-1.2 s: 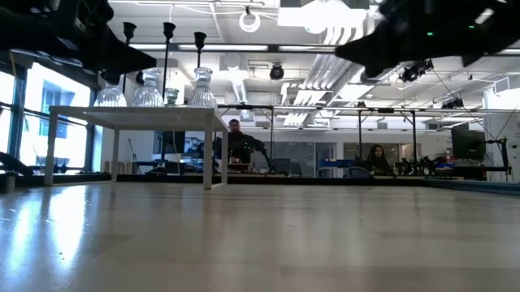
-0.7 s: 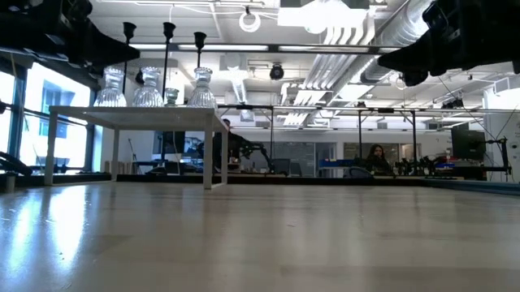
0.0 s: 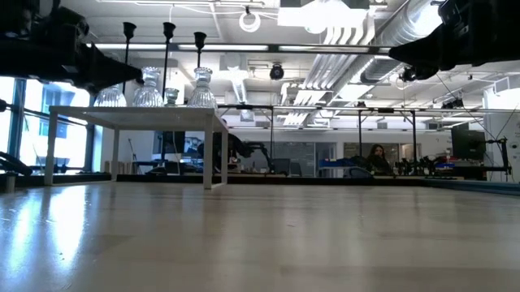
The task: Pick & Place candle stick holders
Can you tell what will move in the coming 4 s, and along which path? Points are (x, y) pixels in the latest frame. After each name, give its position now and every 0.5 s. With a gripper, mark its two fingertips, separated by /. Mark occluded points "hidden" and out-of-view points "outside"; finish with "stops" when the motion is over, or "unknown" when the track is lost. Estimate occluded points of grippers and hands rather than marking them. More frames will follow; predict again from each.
robot's left gripper: (141, 72)/(141, 72) (144, 89)/(144, 89) (142, 97)/(142, 97) stops
robot's right gripper: (389, 53)/(389, 53) (387, 55)/(387, 55) (385, 92)/(385, 92) (386, 96)/(386, 96) stops

